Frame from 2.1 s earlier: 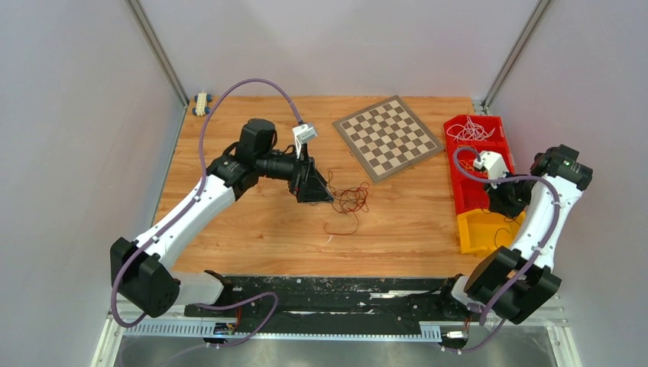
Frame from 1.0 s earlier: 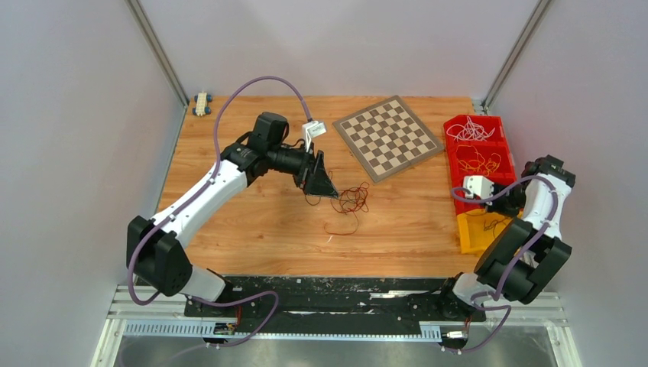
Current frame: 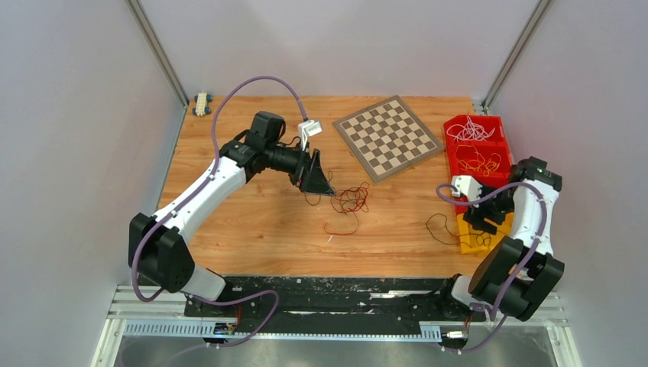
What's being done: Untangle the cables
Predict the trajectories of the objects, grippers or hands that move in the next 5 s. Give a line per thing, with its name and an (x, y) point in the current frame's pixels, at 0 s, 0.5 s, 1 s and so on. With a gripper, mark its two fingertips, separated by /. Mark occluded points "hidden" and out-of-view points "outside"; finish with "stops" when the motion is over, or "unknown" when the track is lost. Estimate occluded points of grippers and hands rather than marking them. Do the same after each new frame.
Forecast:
red cable: (349, 204) (349, 204) (349, 204) (349, 204) (349, 204) (349, 204) (347, 204) (342, 206) (341, 203) (357, 200) (372, 200)
short dark cable: (459, 233) (459, 233) (469, 233) (483, 233) (490, 233) (494, 231) hidden (495, 231) (495, 231) hidden (495, 231)
long dark brown cable: (335, 193) (335, 193) (335, 193) (335, 193) (335, 193) (335, 193) (334, 192) (330, 192) (303, 166) (287, 150) (236, 114)
robot's left gripper: (325, 183)/(334, 192) (324, 183)/(333, 192) (320, 179)/(330, 187) (318, 179)/(328, 187) (317, 179)/(327, 187) (307, 181)/(319, 191) (322, 181)/(332, 182) (334, 182)/(334, 182) (265, 144)/(265, 144) (202, 105)/(202, 105) (164, 73)/(164, 73)
robot's right gripper: (473, 227)/(477, 207) (432, 220)/(435, 203) (442, 216)/(442, 215) (499, 226)/(500, 225) (510, 223)/(515, 214) (440, 200)/(447, 182) (366, 201)/(374, 193) (357, 200)/(361, 197) (363, 200)/(364, 199) (379, 195)/(379, 194) (391, 190)/(392, 188)

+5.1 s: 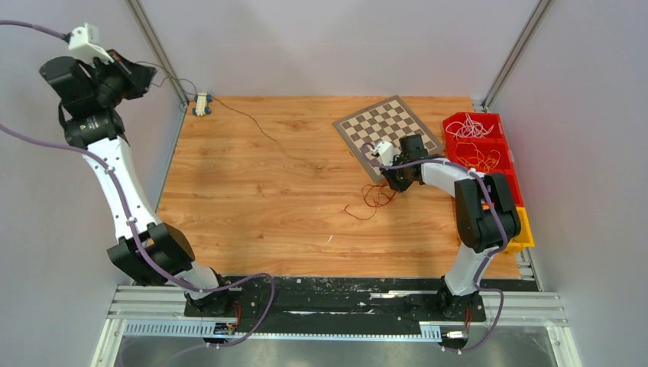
red cable: (374, 200) (380, 200) (373, 207) (367, 211) (361, 216) stops
long dark brown cable: (228, 108) (152, 104) (199, 119) (239, 132) (277, 144) (277, 145) (284, 140) (298, 155) (295, 159) (312, 165) (307, 171)
robot's left gripper: (154, 69)/(154, 69) (124, 43)/(124, 43) (191, 57)/(191, 57) (269, 104)/(269, 104) (269, 99)/(269, 99) (255, 94)/(255, 94) (253, 135)/(253, 135) (290, 173)/(290, 173) (287, 132)/(287, 132) (292, 138)/(292, 138) (302, 157)/(302, 157)
robot's right gripper: (392, 189)/(394, 188) (393, 191)/(396, 188) (363, 187)/(370, 176) (320, 173)/(324, 155) (279, 178)/(282, 155) (274, 179)/(275, 179) (280, 117)/(281, 116) (289, 90)/(289, 89) (296, 162)/(296, 161) (298, 153)/(298, 152) (301, 140)/(301, 135)

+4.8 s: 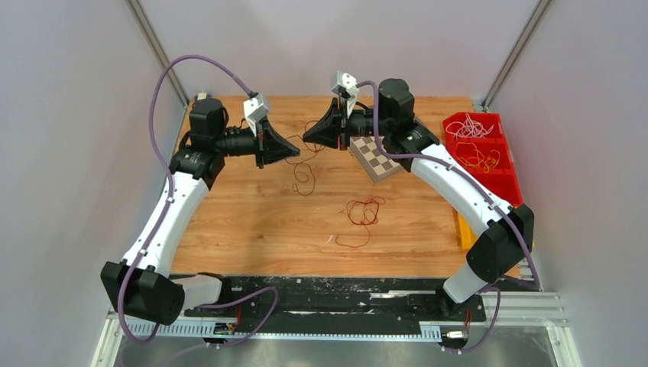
long dark brown cable: (304, 164) (312, 180) (304, 180) (307, 177) (324, 176) (337, 184) (444, 146) (463, 173) (478, 207) (489, 216) (498, 225)
robot's left gripper: (300, 152)/(300, 152) (303, 157)/(303, 157) (307, 162)/(307, 162) (307, 162)/(307, 162) (275, 140)/(285, 160) (283, 137)/(294, 159) (283, 137)/(296, 155) (283, 140)/(296, 158) (288, 144)/(299, 161) (295, 145)/(305, 162) (298, 147)/(308, 163)
robot's right gripper: (303, 138)/(303, 137) (298, 147)/(298, 136) (297, 149)/(296, 136) (294, 142)/(294, 141) (312, 143)/(312, 142) (330, 131)/(330, 131) (416, 93)/(417, 92) (486, 110)/(487, 110) (524, 136)/(526, 136) (563, 155)/(565, 155) (533, 175)/(534, 175)

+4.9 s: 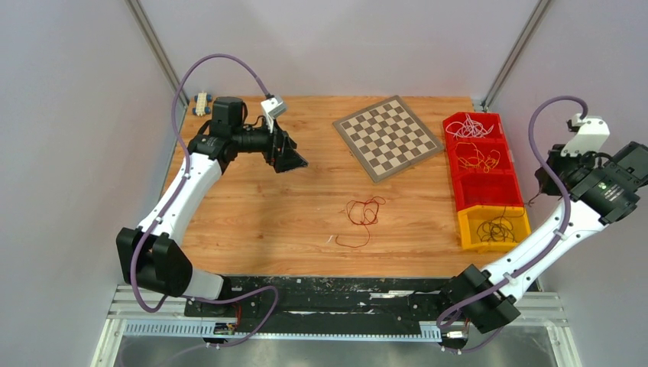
long dark brown cable: (499, 224) (488, 232) (492, 226) (495, 234) (498, 229) (498, 225) (494, 225) (493, 224) (491, 223) stops
robot's left gripper: (298, 147)/(308, 163) (297, 149)/(307, 165) (296, 151)/(306, 167) (297, 150)/(307, 167) (299, 151)/(309, 166) (301, 146)/(310, 161) (301, 147)/(310, 162) (301, 148)/(310, 162) (304, 149)/(312, 163) (400, 173)/(402, 187) (445, 225)/(450, 230)
robot's right gripper: (537, 172)/(539, 172) (511, 195)/(512, 195) (533, 184)/(534, 184) (544, 204)/(545, 205) (552, 204)/(553, 205) (539, 176)/(540, 177) (527, 173)/(527, 174) (506, 177)/(506, 178) (505, 167)/(505, 168) (503, 162)/(503, 163) (497, 166)/(497, 167)

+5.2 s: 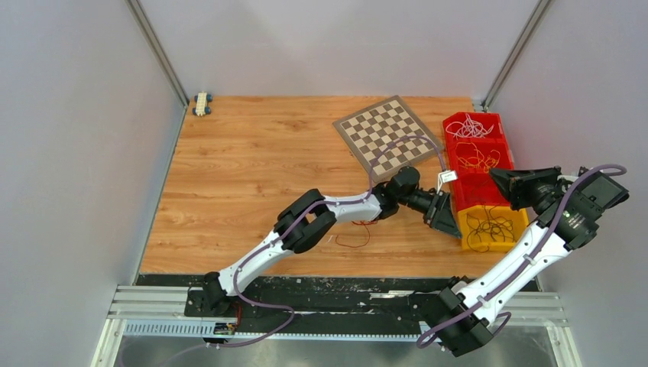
long dark brown cable: (485, 223) (483, 224) (483, 224) (480, 224) (473, 221) (472, 217) (485, 219) (493, 221) (492, 224) stops
robot's left gripper: (458, 233)/(463, 237) (463, 237)/(468, 239) (466, 228)/(476, 232) (482, 227)/(484, 230) (469, 216)/(474, 222) (444, 216)/(453, 221) (419, 209)/(429, 211) (414, 208)/(424, 210) (413, 206)/(423, 208) (405, 204)/(415, 207) (393, 199)/(404, 202)
robot's right gripper: (492, 169)/(491, 170) (485, 172)/(485, 173) (482, 170)/(482, 171) (481, 171)/(481, 172) (484, 174)/(485, 175) (500, 165)/(501, 166) (514, 166)/(515, 167) (536, 168)/(536, 169) (532, 184)/(532, 184) (513, 203)/(514, 203) (479, 219)/(480, 219)

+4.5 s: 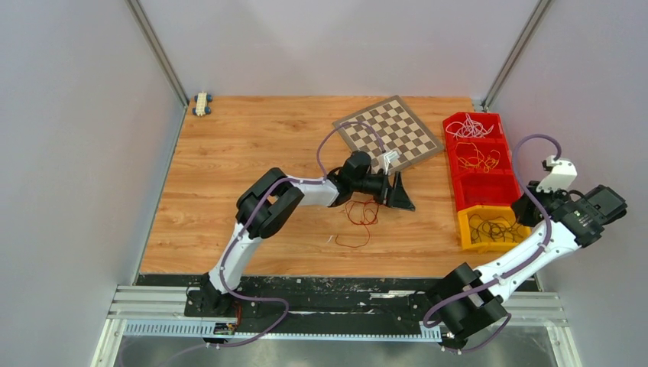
long dark brown cable: (492, 227) (490, 228) (489, 229) (485, 229) (479, 229) (478, 229) (480, 229) (484, 230) (486, 230) hidden hidden
robot's left gripper: (404, 204)/(415, 208) (393, 198)/(403, 201) (389, 192)/(400, 197) (387, 190)/(397, 195) (383, 173)/(389, 185) (372, 174)/(378, 185) (362, 167)/(370, 177) (358, 166)/(366, 176) (344, 166)/(355, 175) (330, 197)/(340, 201) (346, 210)/(352, 210)
robot's right gripper: (512, 204)/(513, 204) (479, 220)/(480, 220) (482, 227)/(491, 225) (476, 219)/(491, 215) (480, 219)/(493, 214) (477, 223)/(484, 219) (500, 228)/(500, 227) (516, 220)/(517, 218) (478, 200)/(496, 186) (389, 210)/(400, 200) (367, 233)/(373, 229)

